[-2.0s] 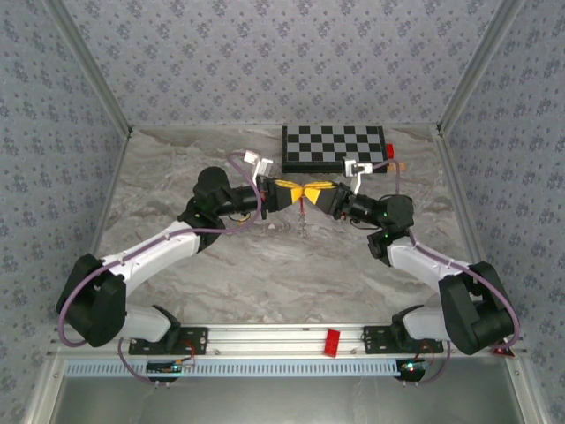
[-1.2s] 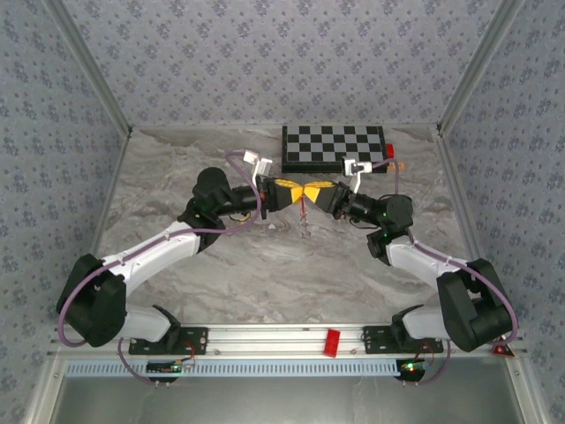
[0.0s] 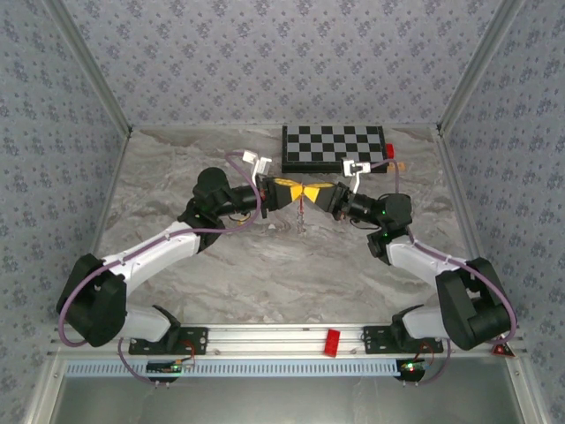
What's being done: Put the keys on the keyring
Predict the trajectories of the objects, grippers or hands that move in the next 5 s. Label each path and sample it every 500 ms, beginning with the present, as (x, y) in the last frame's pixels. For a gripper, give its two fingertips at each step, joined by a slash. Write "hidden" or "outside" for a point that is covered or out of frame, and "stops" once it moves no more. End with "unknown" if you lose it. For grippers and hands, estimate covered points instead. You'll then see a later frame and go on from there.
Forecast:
keyring with red strap and chain: (301, 209) (302, 212) (305, 215) (309, 220) (314, 228) (317, 231) stops
yellow-headed key: (298, 190) (300, 196) (300, 202) (305, 207) (317, 211) (320, 215) stops
robot's left gripper: (301, 186)/(301, 186) (302, 189)/(302, 190) (289, 178)/(294, 185) (269, 180)/(286, 190) (238, 206)/(259, 207) (244, 211)/(255, 212) (248, 216)/(256, 218) (249, 213)/(255, 215) (248, 218)/(252, 219) stops
robot's right gripper: (306, 189)/(306, 189) (308, 194)/(308, 194) (308, 197)/(308, 197) (313, 203)/(313, 203) (320, 211)/(320, 211) (324, 216)/(324, 216) stops

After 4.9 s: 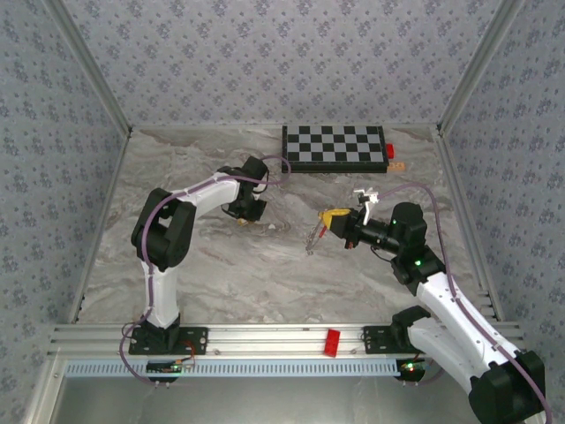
keyring with red strap and chain: (318, 231) (319, 231) (322, 234) (321, 233) (318, 232) (317, 231) (315, 231) (314, 231) (310, 236) (305, 241) (302, 246)
yellow-headed key: (321, 216) (321, 216) (326, 217) (326, 216) (324, 216) (320, 216) (320, 216) (319, 216) (315, 221) (310, 226) (307, 230)
yellow-headed key: (243, 221) hidden hidden (278, 205) (283, 208) (288, 210) (285, 205) (281, 201) (283, 208) (286, 219) (288, 227)
robot's left gripper: (250, 217)/(250, 217) (257, 213)/(257, 213) (261, 201)/(261, 201) (272, 197)/(272, 197) (282, 200)/(282, 200) (289, 206)/(289, 206) (291, 214)/(291, 214) (281, 200)/(281, 200) (281, 205)/(281, 205) (287, 219)/(287, 219) (289, 229)/(289, 229)
robot's right gripper: (324, 215)/(324, 215) (325, 215)/(325, 215) (329, 217)/(329, 217) (330, 215)/(330, 215) (324, 216)/(324, 216) (322, 217)/(322, 217) (320, 215)/(320, 215) (319, 215)/(319, 215) (317, 217)/(317, 217) (309, 228)/(309, 228) (304, 233)/(304, 233)

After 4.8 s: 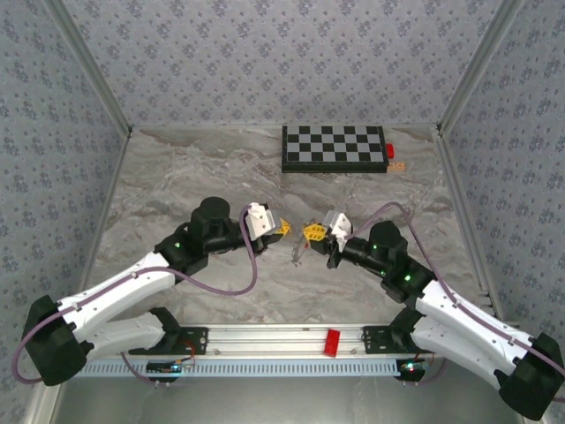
robot's left gripper: (287, 226)/(287, 226) (289, 232)/(289, 233) (290, 232)/(290, 232) (291, 234)/(291, 234) (292, 235)/(292, 235) (292, 238)/(292, 238) (292, 239)/(292, 239) (291, 236)/(291, 236) stops

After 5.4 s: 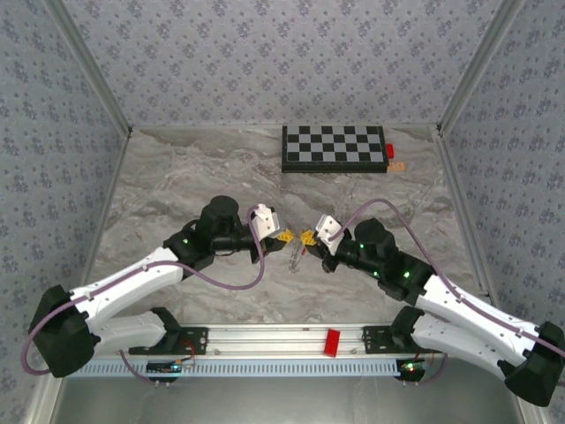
yellow-headed key: (290, 234) (291, 234) (292, 234) (293, 234) (293, 237) (294, 242) (293, 243) stops

